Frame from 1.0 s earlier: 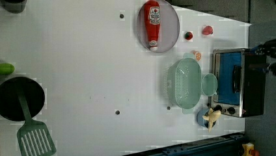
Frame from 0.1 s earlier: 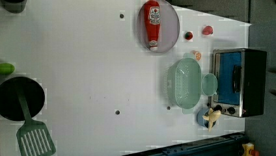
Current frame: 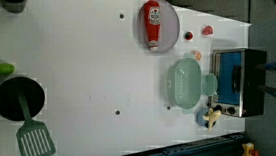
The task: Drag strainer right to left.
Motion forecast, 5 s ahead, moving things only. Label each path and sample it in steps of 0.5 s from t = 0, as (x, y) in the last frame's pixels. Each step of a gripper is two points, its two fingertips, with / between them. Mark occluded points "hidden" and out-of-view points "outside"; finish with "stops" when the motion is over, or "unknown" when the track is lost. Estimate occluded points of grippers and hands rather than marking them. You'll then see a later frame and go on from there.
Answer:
green strainer: (184, 83) (184, 83) (183, 83) (177, 83) (175, 83) (173, 83) (165, 85) (155, 90) (148, 90) (137, 89) (126, 88)
black robot gripper: (255, 66)/(258, 87) (188, 78)/(194, 95) (177, 70)/(177, 88) (162, 73)/(164, 90) (159, 74)/(162, 92) (160, 74)/(162, 92) (154, 76)/(158, 93) (144, 81)/(147, 100) (135, 78)/(136, 99) (123, 76)/(125, 98) (111, 75)/(113, 98)

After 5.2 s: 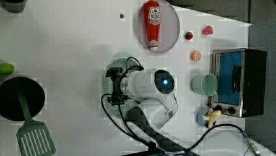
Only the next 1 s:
green strainer: (122, 87) (107, 87) (104, 87)
black robot gripper: (107, 75)/(109, 98) (89, 75)/(92, 99) (93, 81)/(100, 105)

